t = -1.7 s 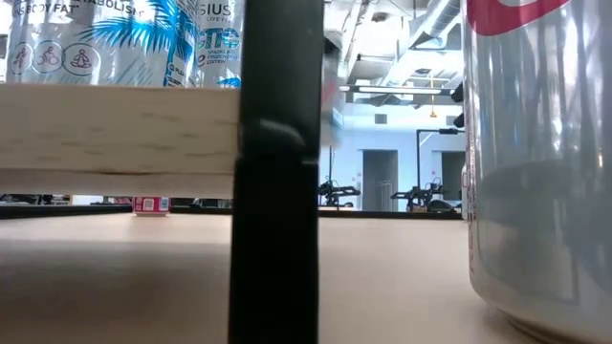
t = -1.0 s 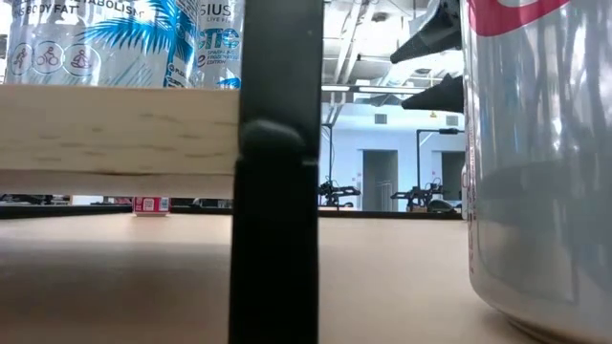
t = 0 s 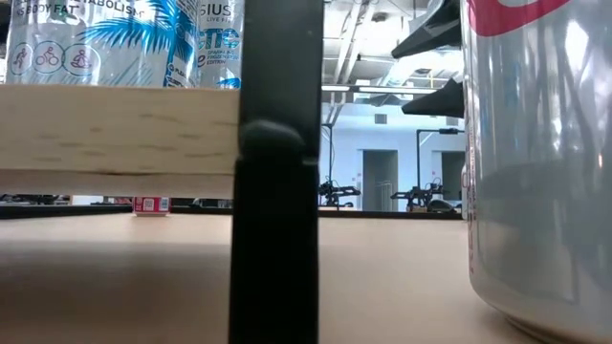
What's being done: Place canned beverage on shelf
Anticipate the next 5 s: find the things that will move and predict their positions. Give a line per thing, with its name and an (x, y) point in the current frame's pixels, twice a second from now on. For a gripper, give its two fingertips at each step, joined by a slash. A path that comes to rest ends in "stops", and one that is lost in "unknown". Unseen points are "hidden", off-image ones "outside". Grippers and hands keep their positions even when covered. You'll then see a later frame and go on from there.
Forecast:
robot's right gripper: (391, 56)/(401, 110) (398, 49)/(406, 106) (401, 45)/(407, 105) (402, 45)/(408, 105) (403, 42)/(409, 104) (404, 42)/(409, 104) (404, 42)/(409, 104) (387, 40)/(392, 92) (360, 73)/(374, 102) (378, 107)/(405, 115) (447, 145)/(481, 142)

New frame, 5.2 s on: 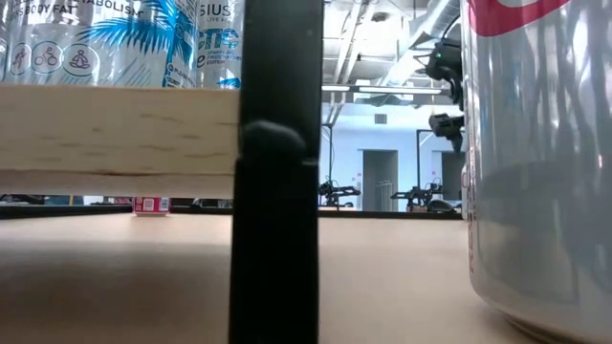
silver Diet Coke can: (478, 190) (476, 191) (473, 191) (452, 190) (409, 182) (364, 147) hidden hidden (211, 164) (207, 174) (209, 179)
robot's left gripper: outside outside outside outside outside outside outside (190, 74)/(168, 47) (186, 89)/(167, 64) stops
robot's right gripper: (454, 154)/(488, 149) (458, 173)/(492, 171) (455, 174)/(484, 171) (443, 175)/(470, 173) (395, 158)/(417, 166) (360, 115)/(378, 132) (320, 87)/(337, 108) (233, 94)/(252, 109) (194, 118)/(216, 127) (205, 132)/(224, 140) (205, 128)/(229, 138)

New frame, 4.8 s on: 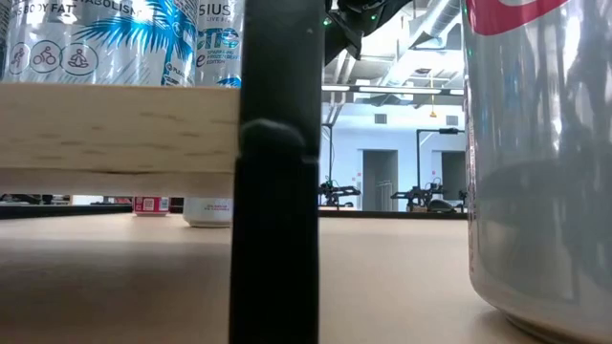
robot's left gripper: (186, 89)/(167, 64) (186, 89)/(167, 64) (216, 83)/(196, 58) (240, 119)/(228, 98) (236, 136)/(224, 121) (234, 133)/(227, 123) (231, 115)/(223, 103) (193, 64)/(179, 47) (101, 13)/outside outside outside
robot's right gripper: (205, 134)/(228, 143) (212, 75)/(231, 96) (314, 37)/(317, 58) (337, 53)/(337, 69) (332, 53)/(334, 69) (331, 53)/(335, 71) (334, 52)/(338, 71) (335, 50)/(341, 68) (328, 45)/(340, 67) (326, 43)/(341, 67) (322, 32)/(343, 58)

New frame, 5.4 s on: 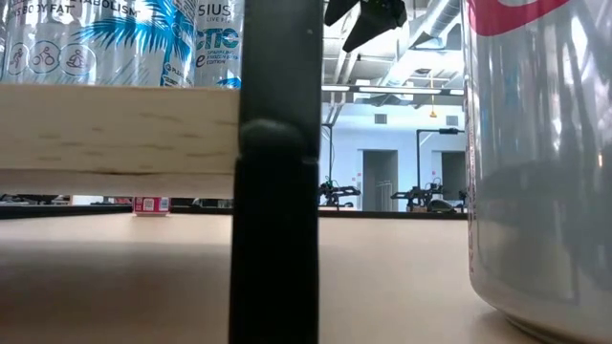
silver Diet Coke can: (553, 153) (553, 153) (553, 153) (553, 153) (553, 153) (553, 153) (553, 153) (543, 153) (545, 153) (464, 107) hidden
robot's right gripper: (325, 27)/(345, 53) (325, 27)/(345, 54) (325, 27)/(346, 54) outside outside outside outside outside/(494, 41) outside/(502, 62) (452, 19)/(430, 63) (317, 37)/(323, 57)

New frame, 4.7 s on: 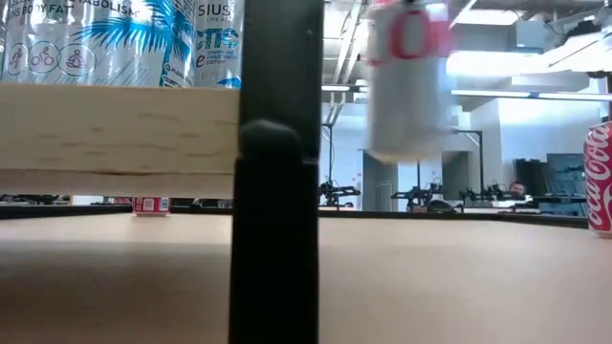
robot's left gripper: outside outside (151, 7)/outside (188, 61)/(178, 44) (194, 61)/(184, 43) (224, 55)/(207, 39) (292, 72)/(274, 52) (327, 112)/(318, 96) (322, 122)/(314, 105) (309, 138)/(298, 123) (303, 149)/(292, 138)
robot's right gripper: (396, 18)/(388, 49) (270, 58)/(274, 82) (266, 121)/(269, 138) (265, 140)/(271, 156) (264, 134)/(268, 150) (304, 50)/(305, 71) (391, 50)/(389, 68) (438, 79)/(422, 97) (440, 78)/(423, 96) (432, 84)/(420, 101) (429, 87)/(419, 103)

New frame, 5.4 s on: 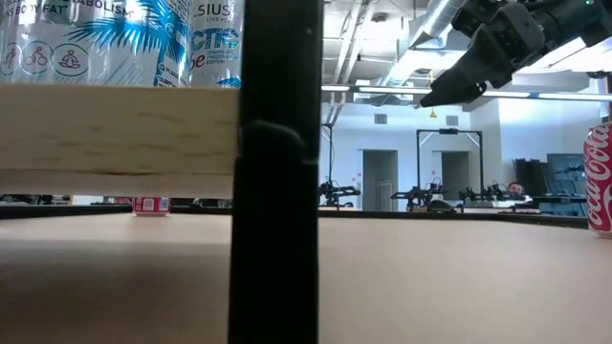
robot's left gripper: (301, 149)/(294, 140) (258, 102)/(243, 90) (139, 43)/(95, 7) (57, 15)/outside (15, 15)/outside (22, 24)/outside (11, 24)/outside (15, 7)/outside outside outside outside
robot's right gripper: (428, 87)/(420, 104) (427, 85)/(422, 107) (415, 62)/(413, 91) (402, 58)/(402, 95) (399, 46)/(398, 89) (401, 45)/(399, 89) (401, 44)/(399, 89) (400, 44)/(399, 89) (438, 23)/(449, 63) (550, 101)/(578, 99) outside

